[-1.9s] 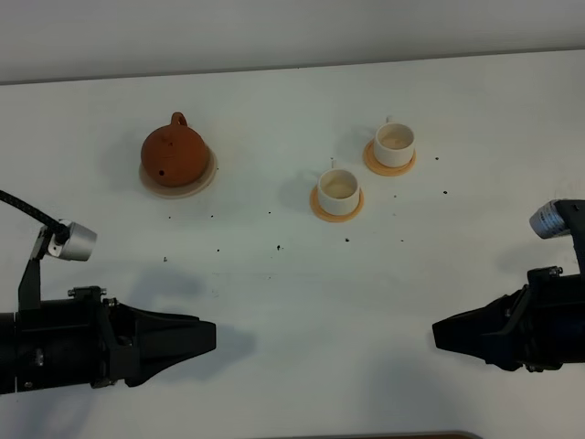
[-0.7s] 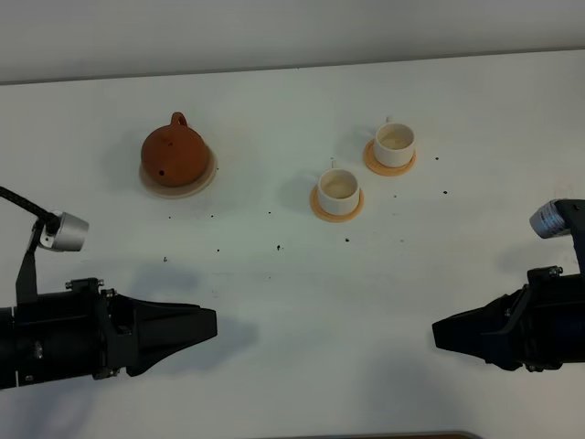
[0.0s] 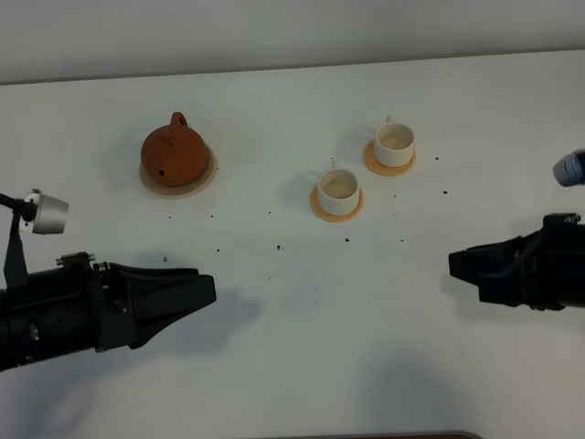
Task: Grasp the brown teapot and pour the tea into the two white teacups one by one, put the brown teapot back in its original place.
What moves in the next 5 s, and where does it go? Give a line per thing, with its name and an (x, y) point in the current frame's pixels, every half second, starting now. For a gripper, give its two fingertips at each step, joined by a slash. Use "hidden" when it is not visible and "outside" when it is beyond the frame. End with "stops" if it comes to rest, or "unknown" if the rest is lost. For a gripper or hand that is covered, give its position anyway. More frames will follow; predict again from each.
left gripper: (215, 289)/(198, 279) (194, 203)/(180, 197) (161, 169)/(148, 165) (148, 159)/(136, 156) (156, 171)/(144, 166) (153, 166)/(140, 162) (143, 151)/(131, 147) (195, 118)/(182, 106) (183, 113)/(194, 115) (179, 100)/(202, 104) (175, 92)/(206, 96)
right gripper: (450, 265)/(466, 257) (511, 233)/(512, 223) outside outside outside outside outside outside outside outside outside

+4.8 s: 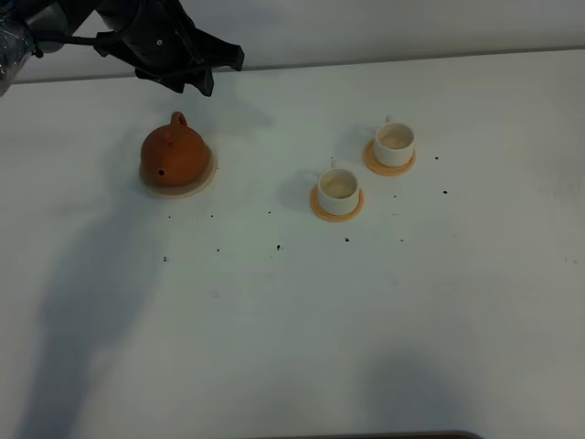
brown teapot: (175, 154) (175, 154) (175, 154) (175, 154) (175, 154) (172, 154) (162, 157) (156, 163) (154, 170) stops
round beige saucer: (178, 169) (178, 169) (178, 169) (178, 169) (178, 169) (176, 168) (168, 171) (163, 177) (161, 184) stops
left gripper: (178, 91)/(207, 94) (169, 97)/(201, 99) (160, 103)/(195, 104) (154, 111)/(190, 111) (155, 124)/(191, 124) (145, 127)/(179, 126) (119, 134)/(153, 130) (100, 147)/(134, 142) (87, 163)/(122, 157) (82, 172)/(118, 166) (82, 124)/(116, 132)

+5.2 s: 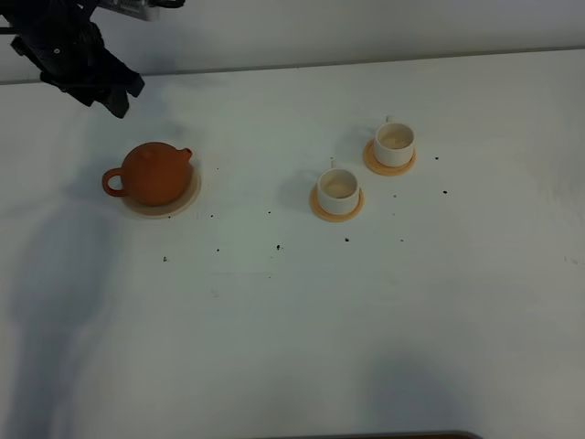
left gripper: (89, 104)/(121, 116) (99, 168)/(111, 151) (75, 186)/(80, 160) (83, 196)/(91, 168) (99, 195)/(108, 169) (114, 190)/(122, 166) (117, 192)/(121, 169) (114, 197)/(117, 176) (113, 198)/(114, 181) stops

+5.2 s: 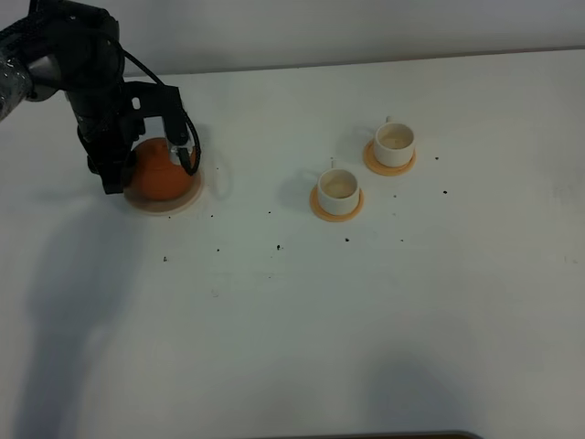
brown teapot: (160, 169) (158, 172) (157, 173) (158, 172) (160, 172) (162, 171) (174, 164) (205, 146) (236, 127) (287, 116) (329, 106)
left gripper: (114, 192)/(115, 180) (113, 195)/(114, 180) (112, 196)/(113, 179) (113, 196)/(114, 181) (114, 195)/(115, 185) (116, 193)/(116, 184) (127, 187)/(127, 179) (160, 175)/(160, 166) (193, 162)/(192, 153) (248, 157)/(246, 147) (286, 151)/(285, 141)

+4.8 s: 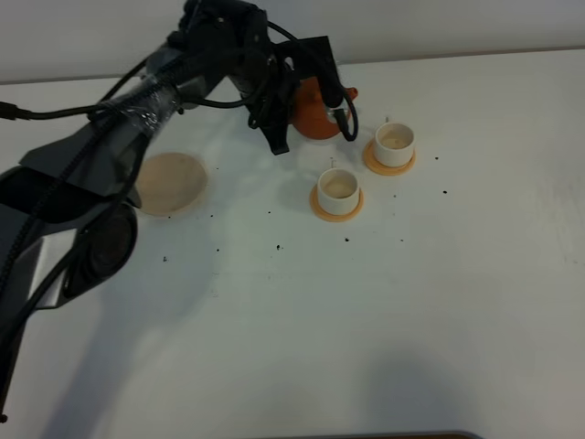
brown teapot: (320, 108) (338, 103) (350, 107) (354, 103) (354, 100) (360, 100) (363, 97) (365, 94) (368, 90) (373, 85) (377, 84)
left gripper: (281, 152)/(279, 143) (292, 150)/(292, 140) (298, 151)/(299, 141) (298, 144)/(299, 135) (294, 137)/(297, 127) (294, 135)/(297, 125) (294, 130)/(297, 121) (293, 123)/(296, 114) (293, 116)/(297, 107) (297, 109)/(301, 100) (300, 105)/(303, 96)

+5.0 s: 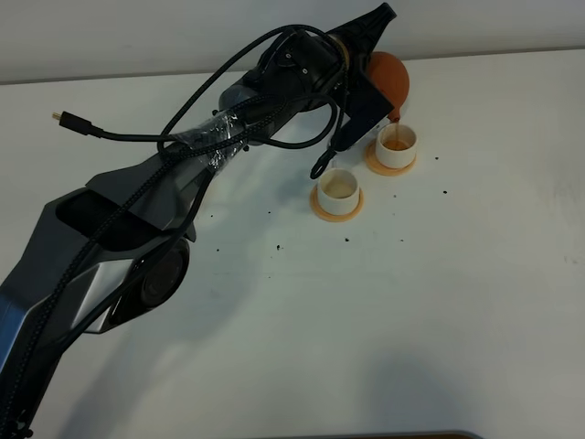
brown teapot: (377, 84) (379, 83) (382, 83) (383, 82) (383, 81) (384, 80) (386, 78) (387, 77) (390, 80) (388, 89) (369, 90)
left gripper: (300, 105)/(303, 96) (303, 104)/(307, 95) (306, 103)/(310, 94) (307, 100)/(311, 91) (307, 97)/(311, 87) (308, 93)/(312, 84) (309, 90)/(313, 81) (311, 88)/(315, 79) (312, 95)/(316, 85) (310, 108)/(314, 99) (290, 118)/(295, 109)

